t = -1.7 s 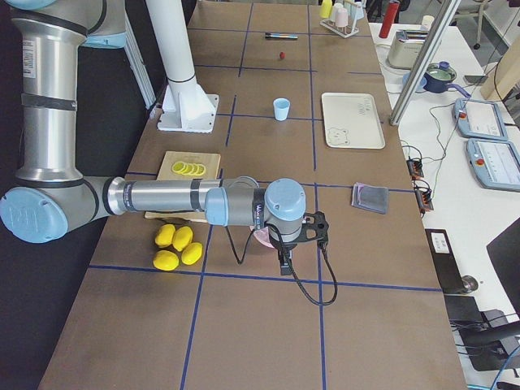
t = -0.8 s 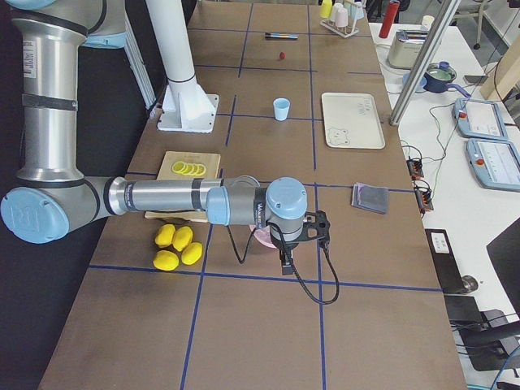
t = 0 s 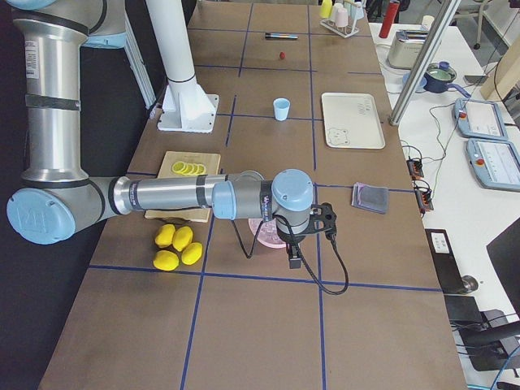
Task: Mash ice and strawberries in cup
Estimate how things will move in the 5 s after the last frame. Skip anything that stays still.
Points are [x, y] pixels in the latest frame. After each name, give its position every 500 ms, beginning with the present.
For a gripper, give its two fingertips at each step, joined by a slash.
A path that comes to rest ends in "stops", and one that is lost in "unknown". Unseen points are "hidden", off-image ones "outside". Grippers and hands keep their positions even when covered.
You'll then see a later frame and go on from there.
robot's right gripper: [290, 232]/[293, 262] [294, 213]/[297, 240] [293, 190]/[294, 214] [293, 182]/[293, 205] [286, 183]/[286, 203] [277, 192]/[277, 207] [272, 201]/[271, 215] [273, 204]/[272, 218] [272, 206]/[271, 220] stops

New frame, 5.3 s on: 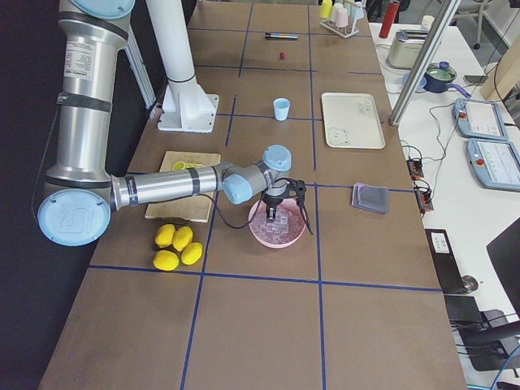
clear ice cube: [271, 219] [272, 212] [272, 206] [277, 183] [288, 141] [283, 115] [278, 100] [277, 97] [278, 98] stops
robot's right gripper: [270, 210]/[270, 221] [271, 212]/[271, 217] [272, 203]/[272, 208] [283, 175]/[283, 180] [290, 138]/[291, 142] [281, 108]/[282, 111] [277, 97]/[277, 100] [278, 96]/[278, 98] [279, 97]/[280, 99] stops

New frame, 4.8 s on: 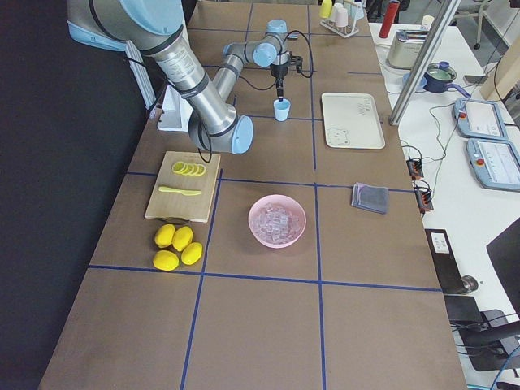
robot's right gripper: [281, 95]/[281, 101] [284, 89]/[284, 99] [291, 87]/[290, 100] [291, 119]/[293, 132] [288, 146]/[292, 162] [288, 180]/[293, 199] [288, 202]/[292, 221] [285, 208]/[289, 226] [280, 211]/[283, 228] [276, 217]/[279, 230] [273, 218]/[276, 230]

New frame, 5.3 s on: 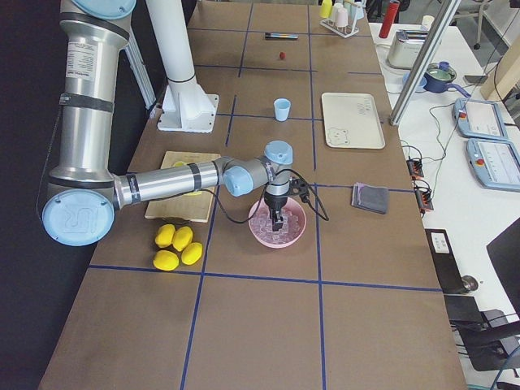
clear ice cube: [277, 231] [277, 231] [277, 231] [277, 230] [274, 227] [273, 216] [282, 175] [290, 134] [286, 117] [282, 100] [280, 97]
robot's right gripper: [273, 219]/[275, 230] [273, 220]/[275, 231] [273, 221]/[275, 232] [272, 222]/[275, 233] [273, 225]/[274, 230] [267, 219]/[268, 224] [280, 183]/[282, 187] [288, 132]/[288, 135] [281, 100]/[281, 103] [281, 93]/[281, 96] [280, 96]/[280, 98]

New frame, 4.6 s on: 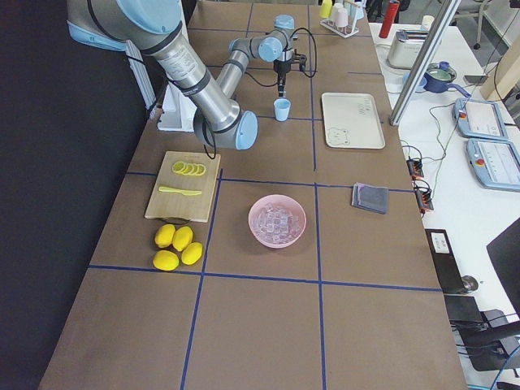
robot's right gripper: [281, 94]/[281, 96] [280, 96]/[280, 98] [280, 95]/[279, 102] [281, 91]/[280, 101] [285, 91]/[284, 103] [288, 113]/[290, 127] [287, 137]/[290, 153] [289, 161]/[295, 180] [291, 175]/[296, 195] [291, 195]/[296, 216] [288, 207]/[292, 225]

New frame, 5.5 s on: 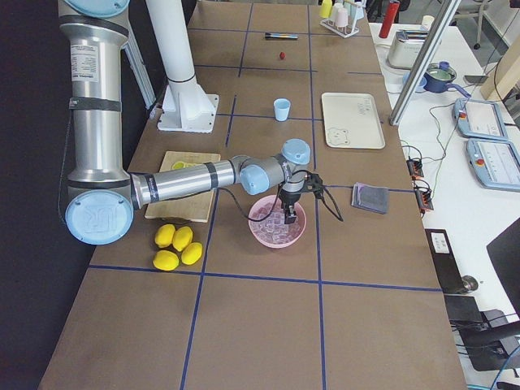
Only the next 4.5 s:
clear ice cube: [288, 225] [288, 225] [288, 225] [288, 225] [288, 225] [288, 223] [287, 217] [286, 197] [290, 155] [292, 125]
robot's right gripper: [284, 208]/[287, 223] [280, 213]/[283, 227] [281, 213]/[283, 227] [282, 214]/[285, 226] [283, 215]/[286, 227] [284, 219]/[285, 223] [284, 215]/[285, 220] [284, 194]/[285, 198] [294, 148]/[295, 152] [286, 108]/[286, 112]

